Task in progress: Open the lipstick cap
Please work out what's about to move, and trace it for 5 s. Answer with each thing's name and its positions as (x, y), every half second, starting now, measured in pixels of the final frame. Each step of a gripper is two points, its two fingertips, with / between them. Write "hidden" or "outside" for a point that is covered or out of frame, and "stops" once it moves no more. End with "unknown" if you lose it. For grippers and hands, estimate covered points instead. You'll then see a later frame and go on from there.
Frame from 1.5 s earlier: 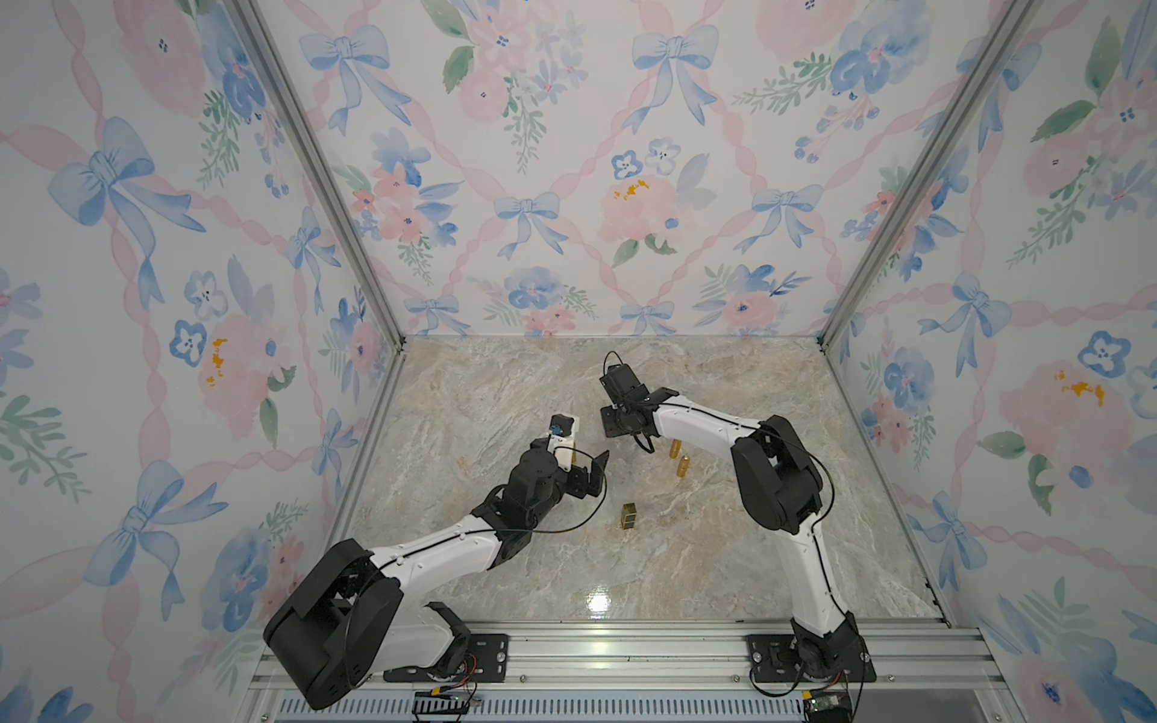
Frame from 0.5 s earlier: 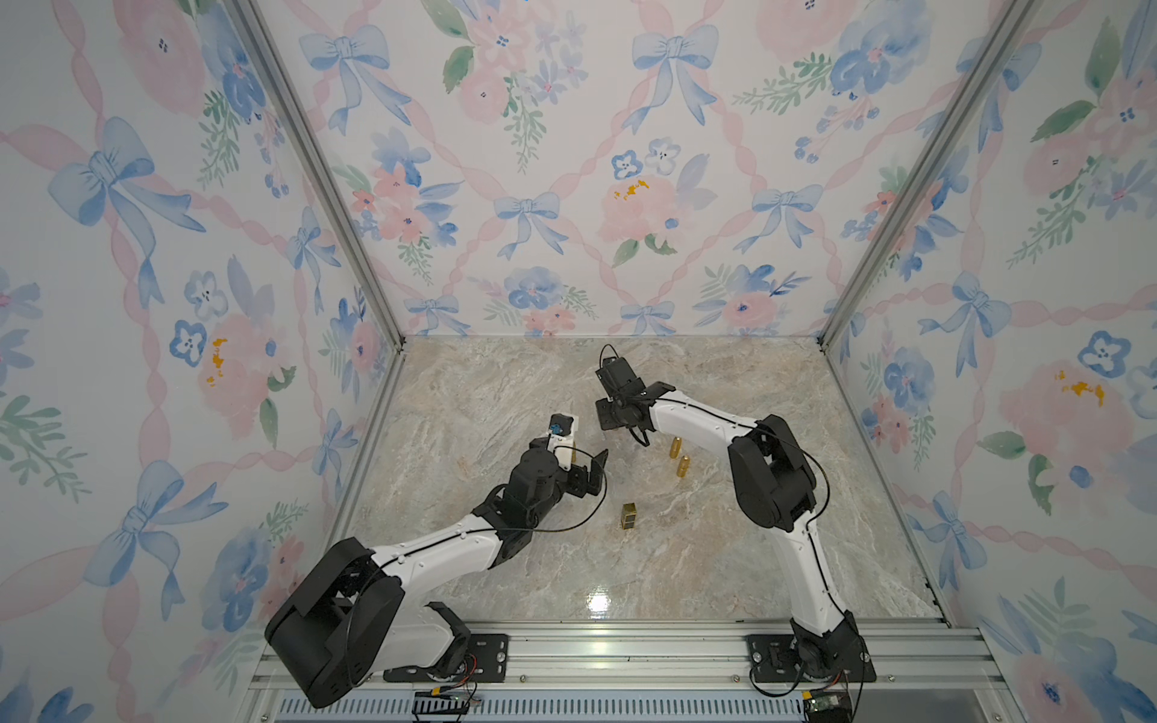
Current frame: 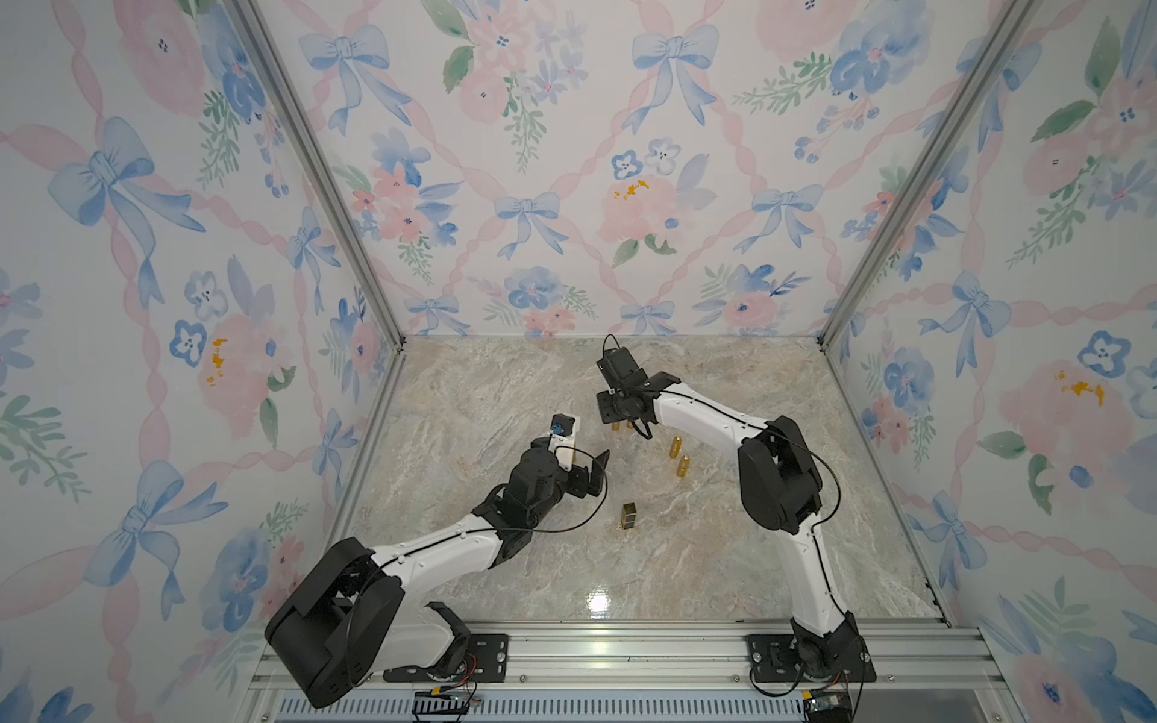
gold lipstick body: (674, 450) (674, 450) (674, 450) (674, 450) (674, 450) (674, 450) (669, 446) (649, 445) (629, 452) (622, 457) (620, 457)
gold lipstick cap: (676, 445) (676, 445) (676, 445) hidden hidden hidden hidden hidden (633, 445) (625, 450) (623, 450)
robot's left gripper: (566, 438)/(608, 453) (591, 435)/(631, 457) (610, 443)/(648, 468) (611, 444)/(650, 470) (611, 443)/(649, 470) (610, 443)/(649, 469) (607, 441)/(646, 467) (594, 444)/(628, 471) (609, 453)/(627, 477) (617, 457)/(629, 472) (623, 456)/(628, 464)
robot's right gripper: (605, 406)/(622, 402) (654, 396)/(679, 394) (672, 439)/(696, 437) (672, 449)/(689, 447) (670, 445)/(682, 444) (671, 447)/(680, 445) (671, 444)/(678, 443) (648, 436)/(656, 435) (624, 447)/(631, 446) (620, 452)/(627, 452) (618, 453)/(624, 452)

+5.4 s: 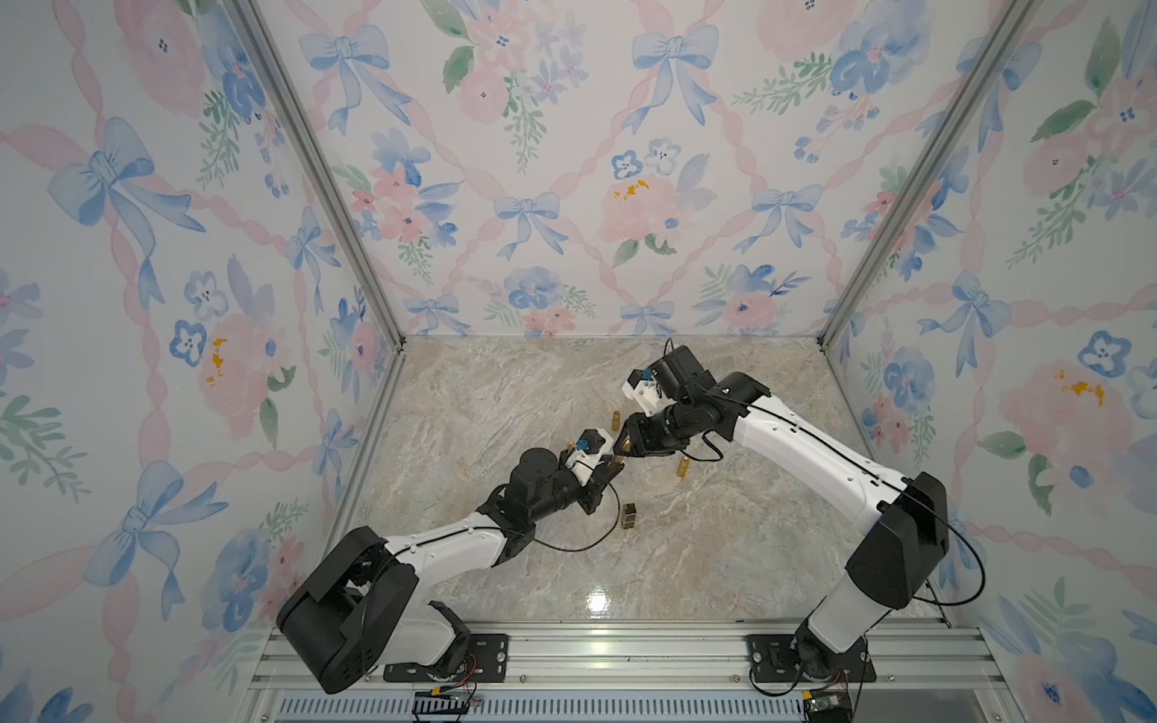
gold lipstick body: (616, 457) (614, 456) (612, 454) (611, 449) (608, 446) (590, 439) (569, 431) (551, 423) stops
gold lipstick cap: (622, 450) (620, 449) (618, 446) (616, 440) (614, 435) (612, 420) (611, 408) hidden hidden hidden hidden
robot's left gripper: (616, 459)/(622, 466) (615, 460)/(621, 467) (613, 456)/(619, 462) (610, 449)/(617, 455) (606, 446)/(613, 452) (592, 460)/(599, 466) (561, 435)/(569, 439) (547, 431)/(556, 434) stops
robot's right gripper: (614, 451)/(629, 451) (614, 450)/(622, 449) (613, 443)/(619, 443) (612, 435)/(619, 434) (609, 432)/(615, 431) (610, 414)/(616, 412) (592, 411)/(599, 409) (585, 419)/(592, 417) stops

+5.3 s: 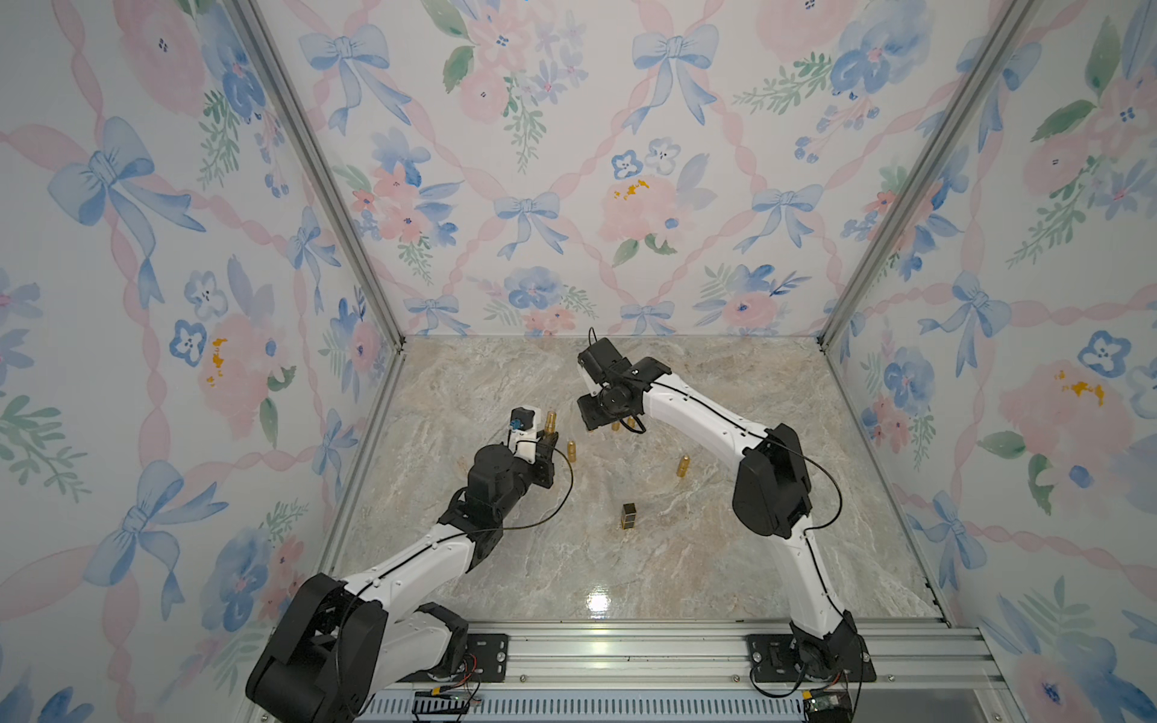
gold lipstick body: (550, 425) (570, 434) (582, 439) (582, 439) (582, 438) (587, 425) (586, 425) hidden hidden hidden hidden
robot's left gripper: (548, 433)/(556, 435) (569, 440)/(577, 444) (581, 443)/(587, 447) (582, 442)/(589, 447) (581, 440)/(588, 445) (550, 428)/(584, 445) (521, 430)/(565, 441) stops
robot's right gripper: (584, 418)/(604, 410) (590, 434)/(613, 431) (578, 436)/(595, 436) (573, 438)/(584, 439) (575, 437)/(582, 437) (581, 412)/(588, 410) (577, 414)/(583, 412) (568, 415)/(574, 412) stops

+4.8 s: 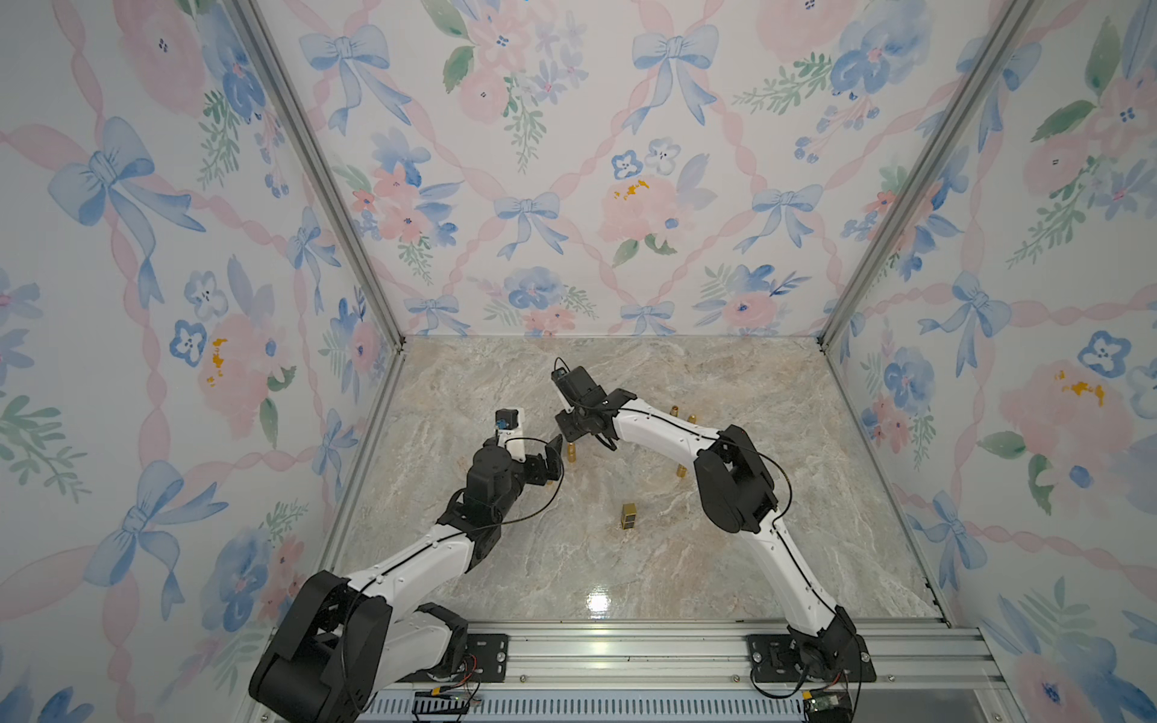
gold lipstick body: (571, 454) (571, 454) (571, 454) (571, 454) (571, 454) (571, 454) (571, 454) hidden hidden (644, 446) (643, 450)
gold lipstick cap: (571, 446) (571, 446) (571, 446) (571, 446) (571, 446) hidden hidden hidden hidden (647, 439) (648, 443)
robot's left gripper: (518, 433)/(561, 438) (517, 433)/(561, 437) (517, 433)/(560, 437) (515, 434)/(559, 439) (513, 438)/(556, 441) (513, 442)/(556, 445) (513, 442)/(556, 445) (513, 443)/(556, 446) (516, 441)/(559, 446) (572, 444)/(607, 467) (631, 454)/(646, 475)
robot's right gripper: (567, 421)/(574, 417) (565, 422)/(574, 418) (558, 411)/(571, 404) (564, 416)/(586, 407) (563, 428)/(588, 421) (563, 439)/(583, 435) (563, 448)/(577, 445) (566, 453)/(575, 451) (588, 459)/(595, 457) (633, 436)/(641, 435) (641, 449)/(648, 448)

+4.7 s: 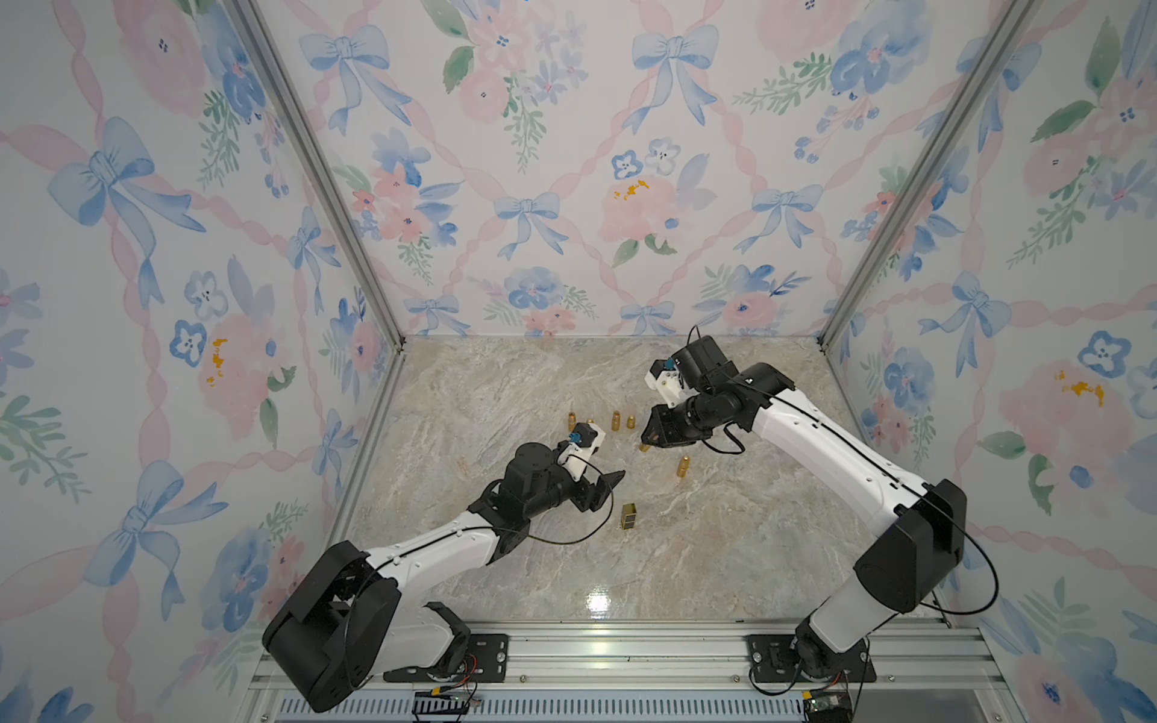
robot's left gripper: (598, 449)/(624, 474) (637, 457)/(648, 473) (643, 459)/(648, 467) (640, 456)/(645, 463) (639, 457)/(644, 464) (638, 456)/(644, 463) (640, 453)/(645, 460) (632, 465)/(638, 471) (630, 463)/(635, 470) (633, 454)/(639, 460) (633, 452)/(639, 458)
robot's right gripper: (643, 440)/(651, 439) (640, 454)/(648, 453) (640, 457)/(647, 457) (637, 453)/(652, 452) (640, 451)/(652, 449) (641, 447)/(650, 446) (645, 443)/(651, 442) (662, 428)/(669, 428) (698, 440)/(705, 440) stops

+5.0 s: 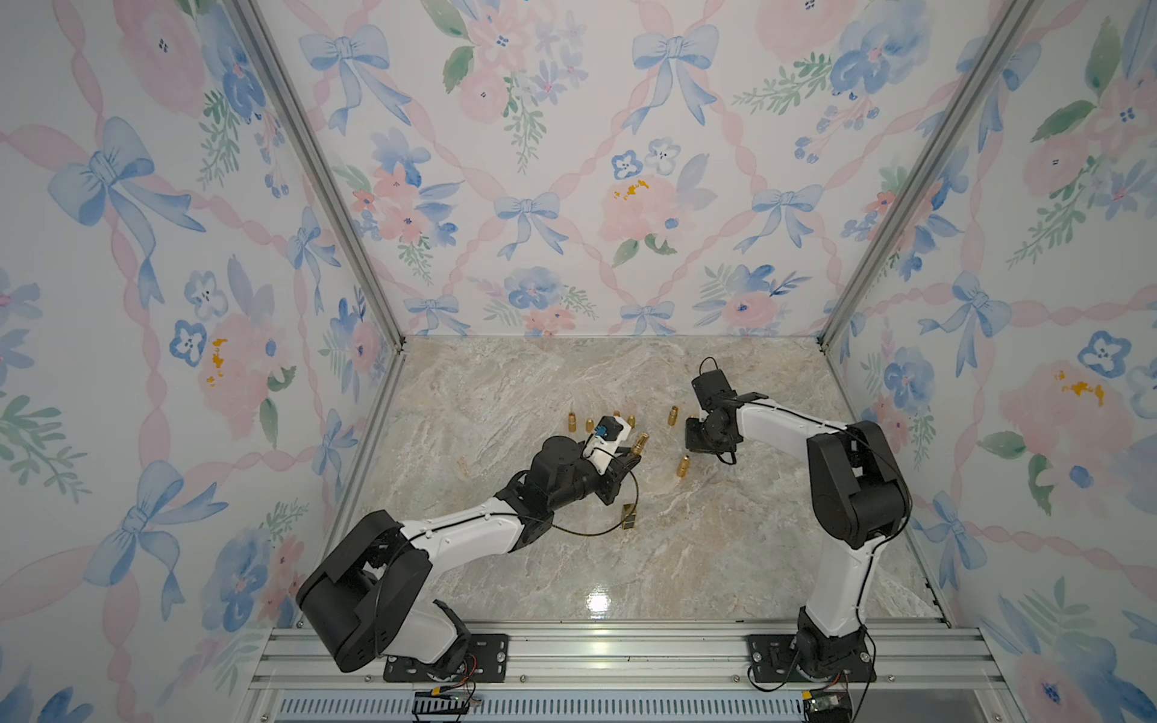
gold lipstick body: (638, 448) (643, 443) (648, 437) (651, 434) (651, 436) (651, 436) (653, 434) (670, 425) hidden hidden hidden
robot's left gripper: (633, 452)/(639, 458) (633, 452)/(639, 458) (635, 452)/(641, 458) (649, 439)/(655, 446) (651, 441)/(657, 448) (650, 440)/(656, 446) (650, 435)/(657, 442) (634, 423)/(664, 450) (620, 427)/(657, 452) stops
robot's right gripper: (694, 445)/(702, 446) (686, 442)/(701, 443) (694, 422)/(716, 425) (659, 434)/(682, 436) (644, 434)/(659, 437) (646, 432)/(653, 433) (647, 428)/(654, 429) (668, 414)/(676, 414) (674, 426)/(682, 426) (675, 432)/(682, 432) (673, 435)/(680, 435)

